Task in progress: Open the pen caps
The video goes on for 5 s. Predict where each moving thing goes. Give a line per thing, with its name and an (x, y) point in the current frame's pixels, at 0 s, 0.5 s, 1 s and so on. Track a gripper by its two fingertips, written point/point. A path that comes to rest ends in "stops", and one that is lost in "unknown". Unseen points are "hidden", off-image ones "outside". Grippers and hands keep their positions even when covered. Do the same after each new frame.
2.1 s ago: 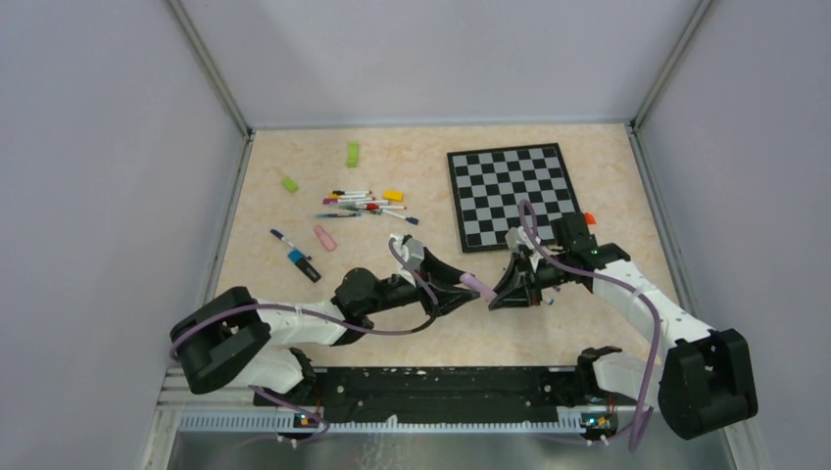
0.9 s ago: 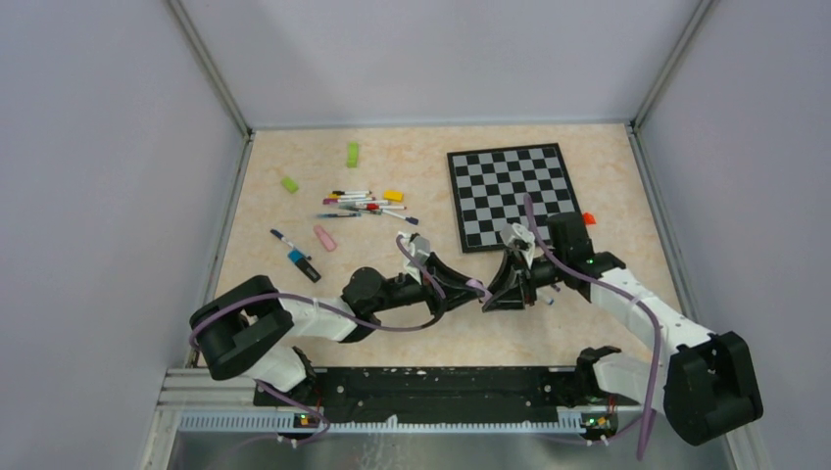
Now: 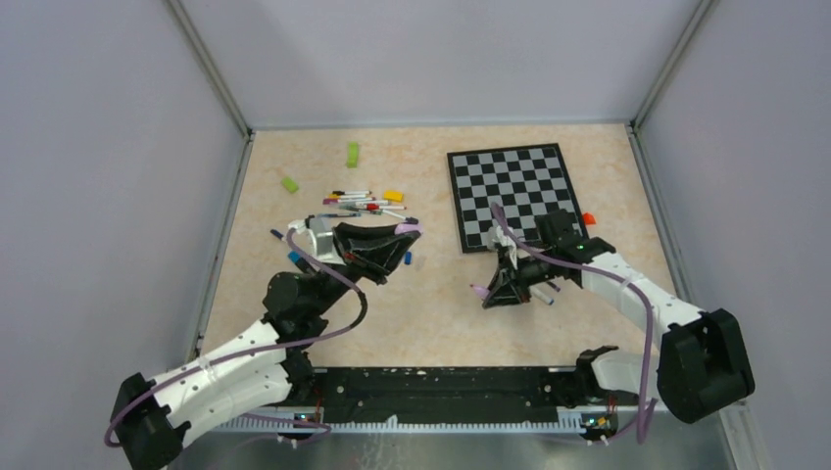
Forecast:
purple highlighter body: (483, 293) (545, 252) (555, 258) (551, 270) stops
purple highlighter cap: (408, 229) (413, 267) (418, 283) (421, 286) hidden hidden hidden hidden (431, 258) stops
robot's left gripper: (415, 225)/(417, 229) (415, 274)/(418, 275) (419, 279)/(423, 280) (422, 284)/(425, 285) (430, 275)/(433, 276) (425, 264)/(429, 264) (416, 262)/(433, 265) (384, 254)/(411, 258) (314, 260)/(343, 247) (298, 272)/(320, 257) (301, 276)/(316, 265)
robot's right gripper: (483, 301)/(482, 299) (554, 250)/(556, 248) (554, 267)/(556, 265) (547, 274)/(556, 269) (546, 255)/(555, 248) (545, 251)/(555, 243) stops

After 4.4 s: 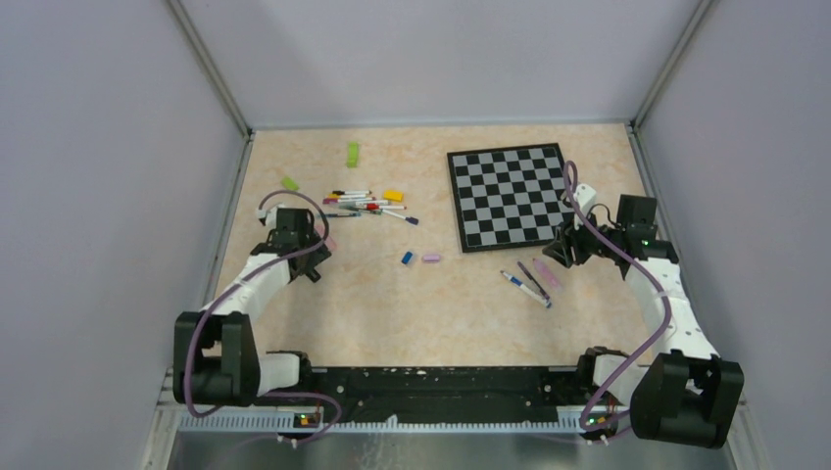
black highlighter with blue tip: (308, 269) (308, 269) (308, 269) (323, 266) (343, 264) (383, 266) (436, 269) (468, 266) (477, 263) (485, 260) (489, 268)
blue highlighter cap: hidden hidden hidden hidden (343, 241) (376, 242) (429, 244) (459, 243) (466, 242) (472, 242) (474, 252)
robot's left gripper: (298, 271)/(321, 255) (301, 275)/(317, 264) (302, 274)/(311, 268) (300, 275)/(306, 270) (323, 261)/(328, 256) (385, 261)/(388, 259) (436, 267)/(440, 266) (470, 263)/(475, 261) (479, 262)/(484, 259) (479, 261)/(484, 259) (434, 260)/(453, 269)
robot's right gripper: (544, 249)/(554, 240) (544, 249)/(554, 240) (544, 249)/(553, 240) (544, 249)/(553, 240) (538, 249)/(546, 239) (514, 268)/(518, 253) (502, 278)/(505, 257) (487, 280)/(493, 261) (480, 280)/(488, 264) (481, 270)/(482, 269) (494, 283)/(494, 281)

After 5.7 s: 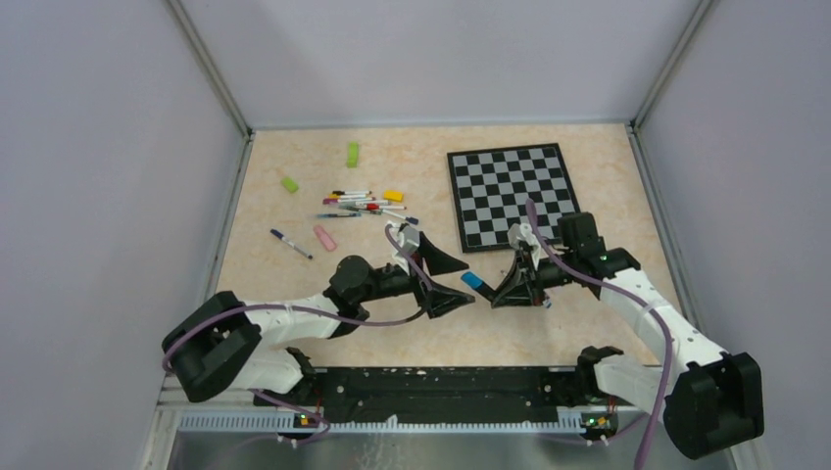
black highlighter with blue tip: (488, 293) (489, 297) (491, 300) (494, 306) (497, 309) (497, 309) (497, 308) (497, 307) (497, 304) (494, 300) (521, 266)
blue highlighter cap: (471, 280) (473, 284) (474, 287) (479, 293) (483, 295) (483, 292) (483, 291) (482, 289) (480, 285) (447, 242) (417, 231)
robot's left gripper: (470, 267)/(475, 295) (479, 277)/(480, 287) (479, 281)/(480, 284) (485, 285)/(485, 287) (492, 289)/(493, 291) (492, 287)/(494, 298) (490, 289)/(492, 299) (490, 290)/(491, 292) (489, 286)/(490, 288) (448, 224)/(449, 226) (420, 228)/(421, 229)
robot's right gripper: (490, 301)/(489, 300) (488, 305)/(488, 303) (488, 305)/(487, 304) (488, 311)/(486, 303) (485, 305)/(485, 304) (485, 305)/(485, 303) (486, 304)/(486, 303) (486, 303)/(485, 302) (485, 305)/(484, 301) (484, 301)/(483, 299) (514, 268)/(515, 266)

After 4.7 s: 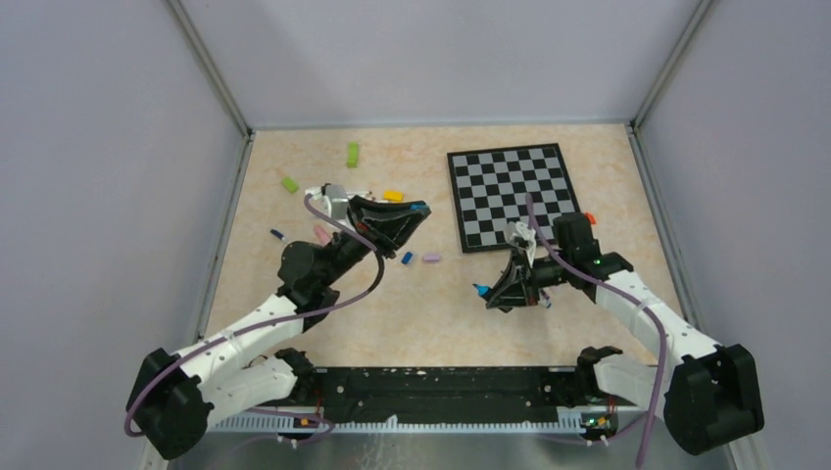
black highlighter with blue tip: (492, 299) (542, 260) (568, 256) (570, 262) (566, 266) (561, 274) (568, 273) stops
blue highlighter cap: (419, 208) (417, 231) hidden hidden (447, 265) stops
robot's left gripper: (426, 204)/(428, 206) (421, 251)/(423, 252) (428, 270)/(430, 270) (448, 263)/(450, 264) (448, 256)/(456, 258) (445, 248)/(458, 252) (409, 217)/(440, 228) (389, 243)/(420, 253) (354, 249)/(385, 246) (325, 228)/(343, 221) (318, 242)/(335, 234)
robot's right gripper: (486, 301)/(486, 299) (543, 254)/(545, 253) (564, 259)/(566, 259) (565, 264)/(567, 263) (560, 268)/(564, 267) (555, 272)/(562, 270) (556, 260)/(566, 255) (542, 248)/(554, 237) stops

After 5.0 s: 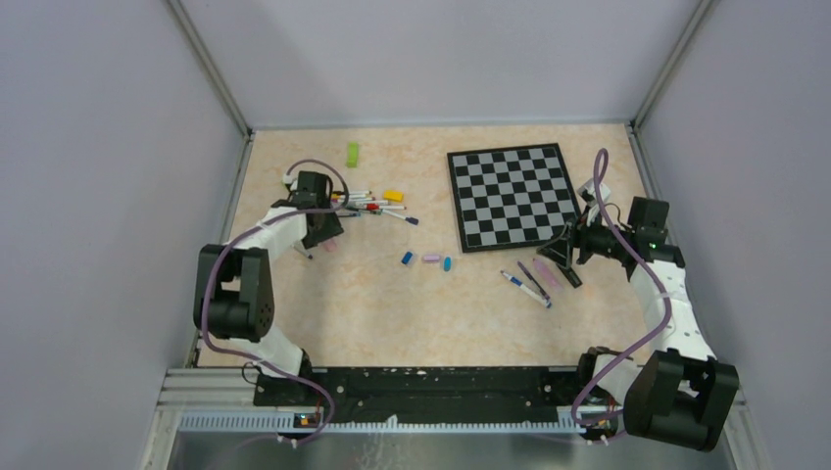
pink highlighter: (325, 238) (325, 238) (326, 238) (336, 247) (383, 262) (462, 271) (492, 262) (494, 260) (492, 276) (495, 292) (495, 297)
robot's left gripper: (318, 243)/(335, 234) (320, 247)/(335, 239) (323, 244)/(333, 239) (330, 257)/(336, 253) (391, 263)/(396, 263) (463, 279)/(467, 283) (490, 270)/(496, 274) (492, 266)/(498, 269) (457, 269)/(480, 292) (459, 273)/(473, 309) (488, 273)/(493, 302)
robot's right gripper: (538, 248)/(551, 237) (538, 248)/(551, 237) (539, 248)/(551, 237) (538, 248)/(551, 237) (527, 263)/(534, 249) (503, 250)/(510, 236) (490, 256)/(497, 249) (488, 257)/(489, 257) (486, 272)/(487, 271) (488, 292)/(487, 290) (488, 298)/(487, 296)

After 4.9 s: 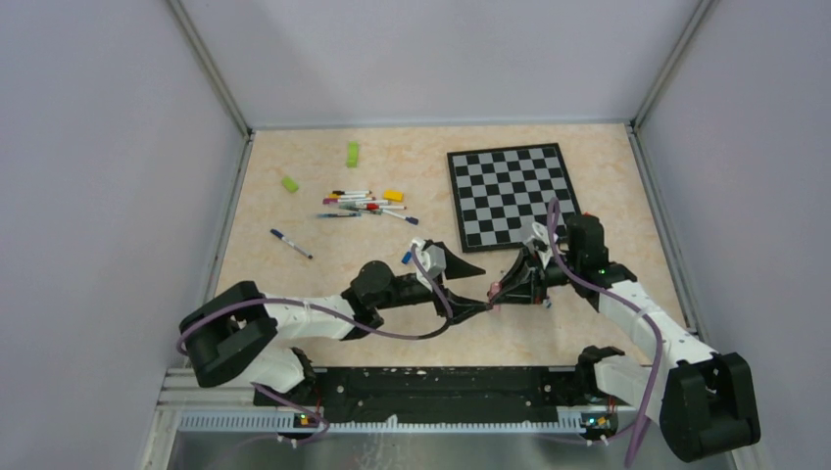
pink highlighter: (495, 297) (495, 299) (495, 302) (495, 304) (494, 300) (492, 292) (489, 286) (488, 285) (487, 283) (488, 283) (482, 277)
robot's left gripper: (486, 273)/(493, 304) (499, 283)/(500, 297) (501, 289)/(501, 295) (501, 290)/(501, 298) (501, 291)/(501, 291) (498, 281)/(498, 281) (490, 275)/(490, 275) (479, 259)/(485, 272) (485, 271)/(490, 282) (490, 276)/(490, 276) (482, 268)/(482, 268)

